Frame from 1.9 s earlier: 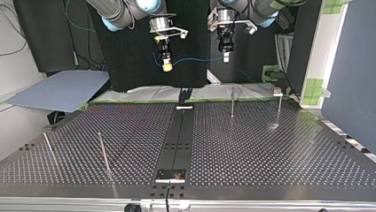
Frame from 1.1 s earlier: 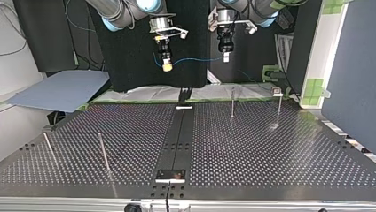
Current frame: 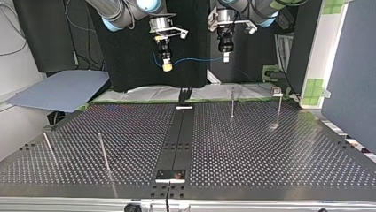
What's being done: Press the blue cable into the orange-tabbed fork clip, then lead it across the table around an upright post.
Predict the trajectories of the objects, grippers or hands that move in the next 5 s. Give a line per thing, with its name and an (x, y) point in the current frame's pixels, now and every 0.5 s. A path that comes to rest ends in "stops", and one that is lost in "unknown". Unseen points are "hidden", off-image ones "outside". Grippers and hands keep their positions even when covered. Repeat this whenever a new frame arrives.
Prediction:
blue cable: (206, 60) (207, 58) (209, 56) (210, 56) (208, 62) (207, 69) (211, 77) (213, 75) (212, 79) (210, 84) (209, 84)
robot's left gripper: (226, 61) (225, 57) (225, 57) (225, 57) (227, 59) (233, 67) (238, 72) (246, 70) (241, 75) (240, 83) (241, 85)
robot's right gripper: (168, 67) (168, 67) (168, 67) (177, 66) (171, 66) (163, 75) (174, 81) (176, 81) (174, 80) (173, 85) (172, 85)

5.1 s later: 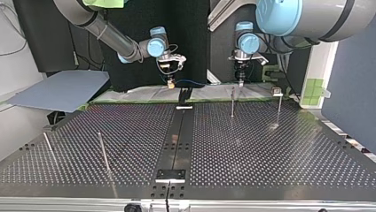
blue cable: (209, 84) (209, 88) (209, 89) (209, 90) (209, 92) (208, 97) stops
robot's left gripper: (241, 86) (243, 92) (243, 95) (244, 95) (245, 99) (247, 101) (248, 103) (248, 90) (242, 79) (239, 84) (235, 82)
robot's right gripper: (172, 84) (172, 86) (171, 87) (170, 86) (170, 91) (164, 97) stops

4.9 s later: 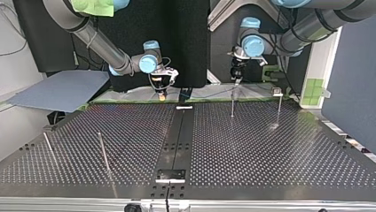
robot's left gripper: (235, 83) (235, 82) (234, 82) (223, 82) (219, 81) (222, 93) (221, 97) (219, 98) (221, 100) (220, 103) (219, 105)

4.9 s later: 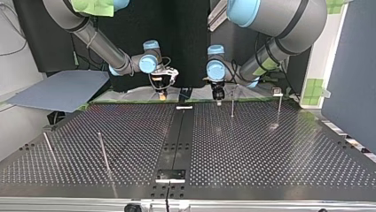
blue cable: (205, 100) (202, 106) (199, 111) (195, 113) (190, 116) (186, 122) (183, 130) (180, 139) (176, 145) (171, 151) (165, 154)
robot's left gripper: (219, 104) (219, 109) (214, 117) (206, 118) (203, 117) (202, 116) (196, 130) (190, 143) (187, 151) (182, 158) (177, 164)
robot's right gripper: (164, 96) (164, 96) (159, 104) (155, 115) (147, 127) (137, 140) (134, 142) (126, 146) (117, 149) (110, 151) (103, 153)

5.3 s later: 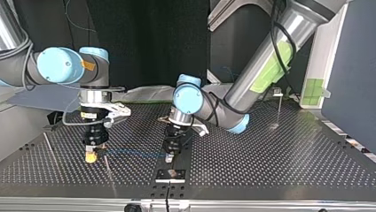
blue cable: (161, 155) (152, 158) (146, 157) (141, 156) (138, 155) (137, 155) (137, 150) (135, 150) (134, 150) (132, 151) (130, 152)
robot's left gripper: (169, 161) (161, 163) (153, 159) (153, 159) (155, 159) (158, 155) (159, 152) stops
robot's right gripper: (96, 155) (83, 157) (68, 157) (58, 154) (59, 146) (75, 135) (85, 128) (92, 121) (94, 119) (97, 115) (98, 112)

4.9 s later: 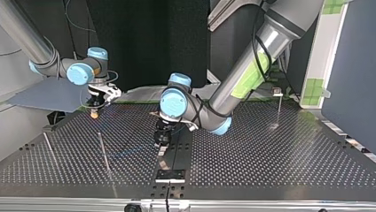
blue cable: (130, 152) (126, 152) (124, 154) (121, 155) (119, 153) (118, 150) (117, 149) (115, 147) stops
robot's left gripper: (160, 150) (160, 150) (160, 150) (160, 150) (160, 150) (161, 149) (161, 148) (162, 146) (165, 142) (168, 134) (165, 134)
robot's right gripper: (97, 113) (102, 106) (104, 102) (104, 95) (102, 92) (100, 88) (101, 85) (99, 87) (97, 89) stops

